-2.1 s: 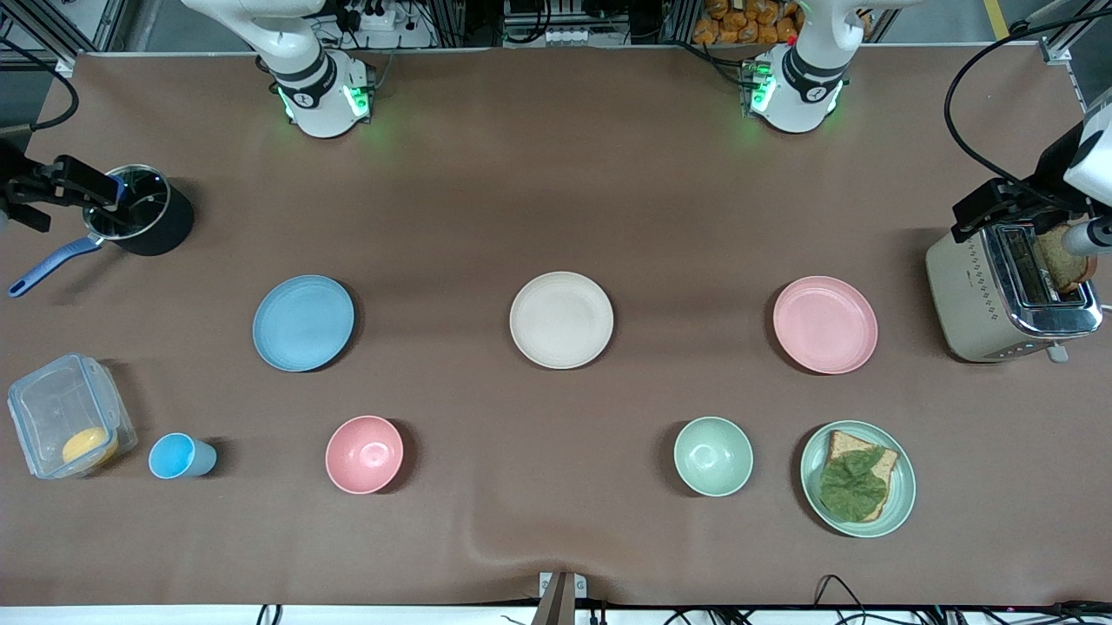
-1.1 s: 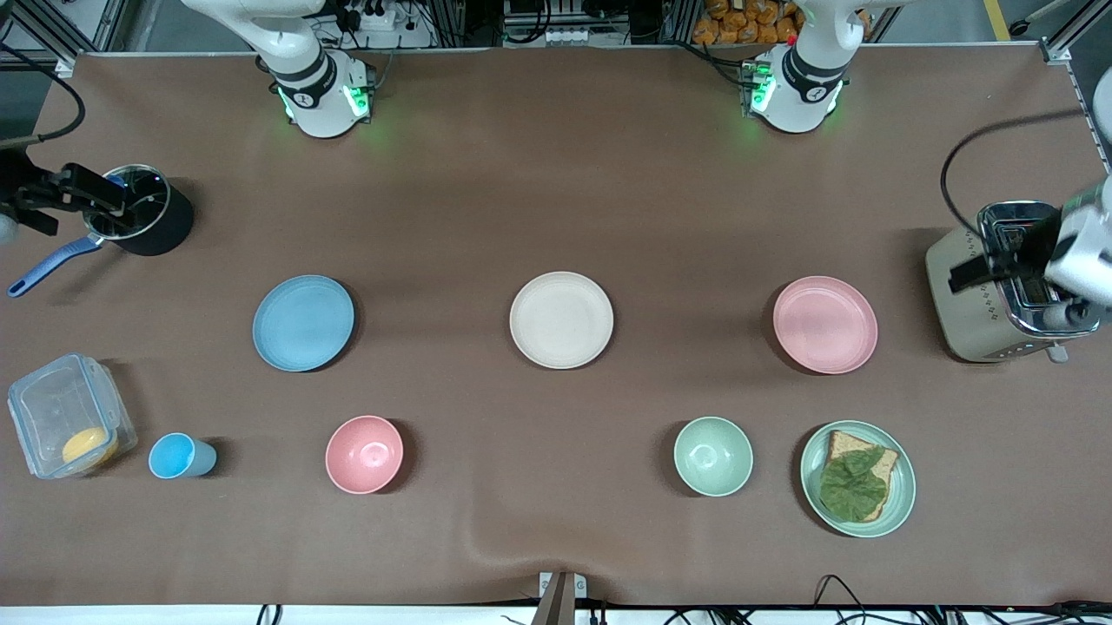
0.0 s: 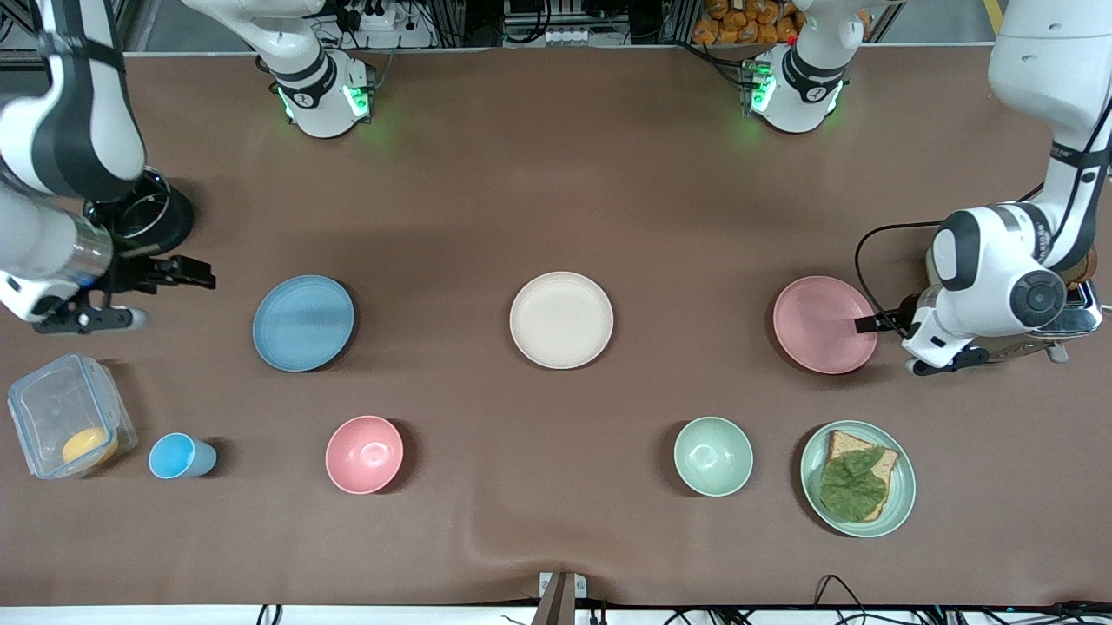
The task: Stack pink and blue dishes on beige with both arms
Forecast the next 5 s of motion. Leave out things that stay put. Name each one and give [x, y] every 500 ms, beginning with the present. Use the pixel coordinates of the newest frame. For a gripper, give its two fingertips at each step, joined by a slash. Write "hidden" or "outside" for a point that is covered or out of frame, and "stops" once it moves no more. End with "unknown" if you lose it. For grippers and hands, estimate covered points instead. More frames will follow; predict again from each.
pink plate: [825, 325] [825, 325] [825, 330] [791, 342] [688, 329] [643, 324] [601, 319] [560, 314] stops
blue plate: [304, 323] [304, 323] [304, 323] [304, 323] [304, 323] [307, 322] [310, 321] [313, 319] [355, 314] [397, 308] [457, 316]
robot's left gripper: [860, 325]/[903, 316] [854, 323]/[889, 316] [868, 321]/[872, 320] [844, 331]/[846, 331] [742, 315]/[744, 315] [647, 301]/[649, 300] [604, 294]/[606, 293] [602, 293]/[604, 292] [592, 306]/[615, 296] [698, 333]/[744, 311] [843, 291]/[899, 270]
robot's right gripper: [158, 289]/[212, 284] [176, 307]/[228, 302] [180, 307]/[231, 304] [179, 303]/[227, 303] [218, 311]/[259, 313] [242, 315]/[275, 317] [258, 319]/[265, 319] [260, 314]/[262, 314] [260, 302]/[262, 302] [338, 307]/[340, 306] [420, 308]/[423, 308]

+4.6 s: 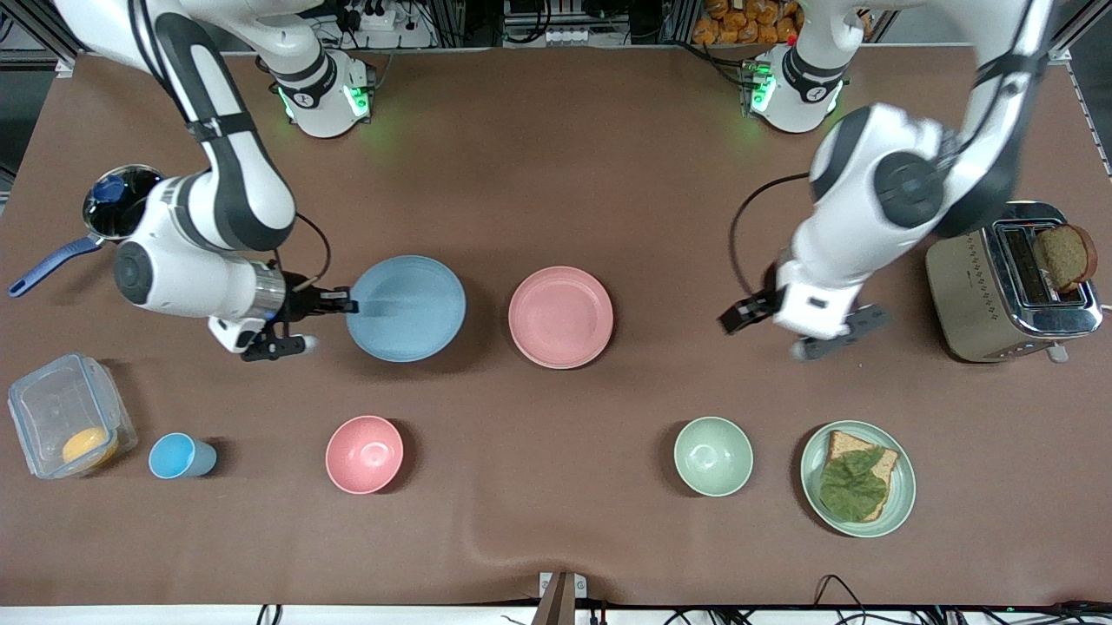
pink plate: [561, 318] [561, 318] [561, 318] [561, 318] [561, 318] [549, 318] [533, 318] stops
blue plate: [405, 307] [469, 318] [534, 328] [549, 332] [568, 318] [557, 315] [536, 316] stops
robot's left gripper: [729, 328]/[777, 305] [867, 284]/[925, 266] [917, 248]/[982, 230] [948, 228]/[1018, 214] [943, 223]/[1014, 211] [924, 219]/[996, 210] [923, 223]/[994, 214] [922, 229]/[993, 220] [924, 229]/[994, 219] [924, 229]/[995, 219] [932, 226]/[1004, 217]
robot's right gripper: [353, 307]/[355, 307] [438, 307]/[440, 307] [494, 308]/[496, 309] [500, 312]/[502, 312] [524, 300]/[526, 301] [511, 301]/[513, 302] [458, 302]/[486, 311] [347, 308]/[397, 320] [193, 317]/[247, 316] [100, 289]/[164, 284] [96, 288]/[163, 283]

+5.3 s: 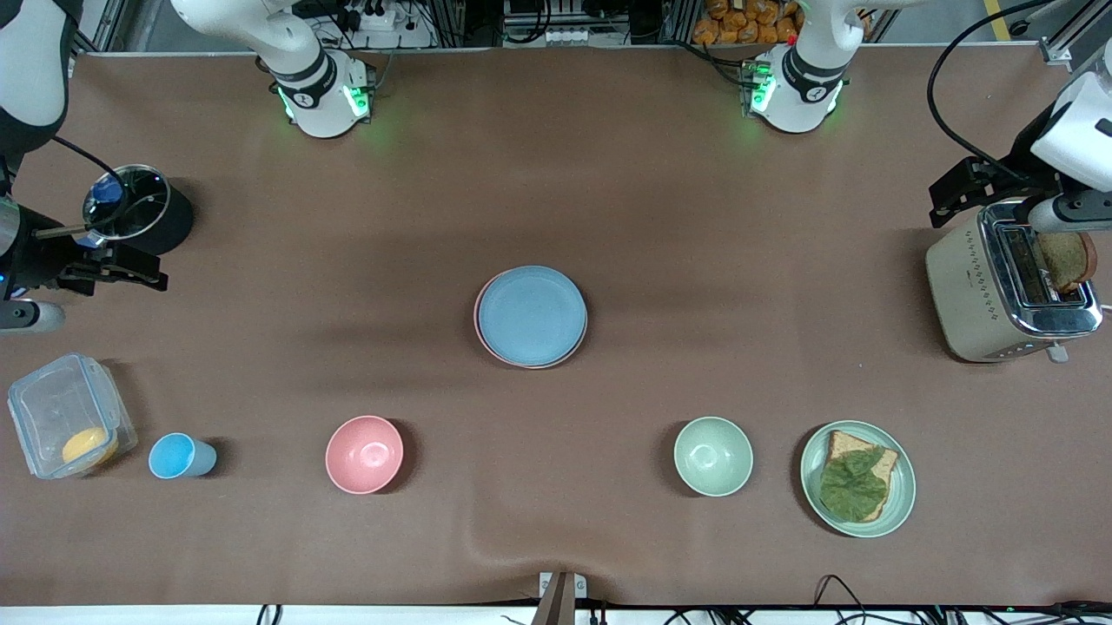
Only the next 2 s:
robot's right gripper: [95, 288]/[162, 284] [84, 282]/[152, 276] [71, 265]/[137, 259] [59, 248]/[130, 248] [96, 250]/[166, 251]

